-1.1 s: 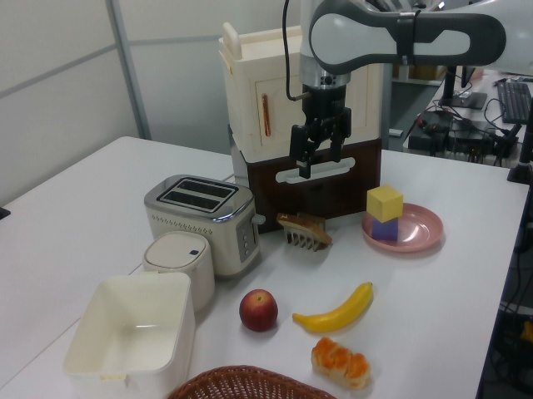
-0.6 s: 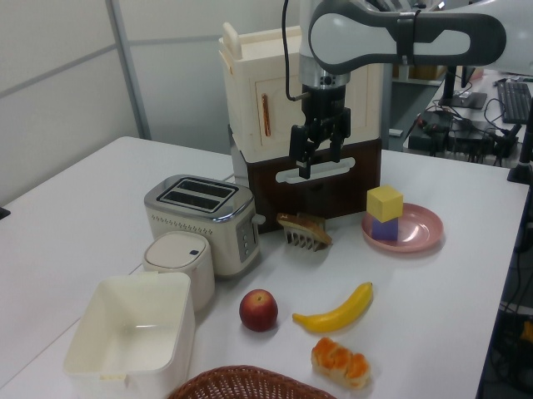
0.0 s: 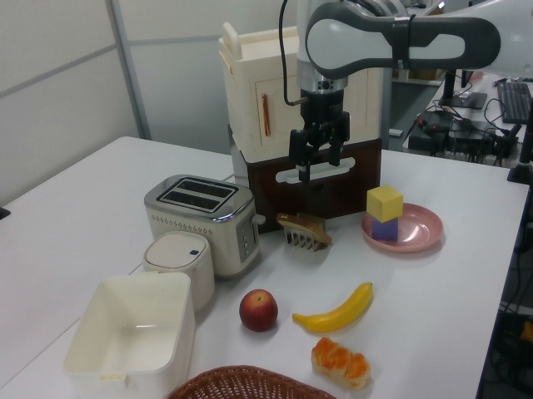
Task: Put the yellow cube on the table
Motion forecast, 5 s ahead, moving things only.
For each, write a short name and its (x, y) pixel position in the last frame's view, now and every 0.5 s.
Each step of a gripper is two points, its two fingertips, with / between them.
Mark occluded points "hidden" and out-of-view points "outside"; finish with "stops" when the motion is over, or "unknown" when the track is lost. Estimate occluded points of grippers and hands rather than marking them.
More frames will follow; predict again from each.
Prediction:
gripper: (334, 166)/(306, 181) (370, 151)/(340, 163) (397, 160)/(366, 170) (398, 170)/(367, 179) (395, 181)/(365, 190) (396, 183)/(366, 192) (398, 186)/(368, 194) (397, 189)/(368, 198) stops

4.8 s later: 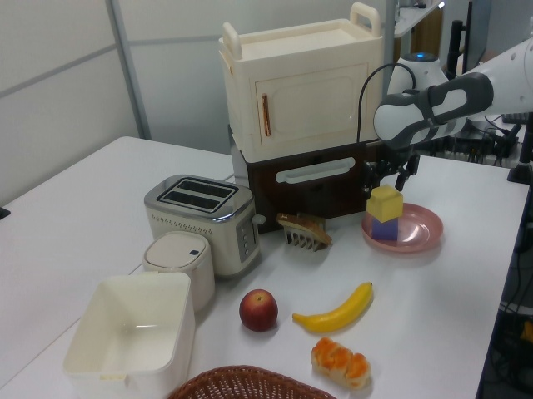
yellow cube: (385, 204) (385, 204) (385, 204) (385, 204) (383, 204) (383, 201) (366, 198) (324, 223) (312, 249) (316, 274) (332, 274)
gripper: (398, 189)/(368, 197) (398, 194)/(369, 202) (399, 194)/(369, 203) (399, 194)/(370, 203) (392, 198)/(376, 204) (392, 195)/(376, 202) (376, 189)/(360, 195) (331, 217)/(313, 223) (320, 240)/(303, 249) (324, 236)/(297, 250) (327, 219)/(297, 235)

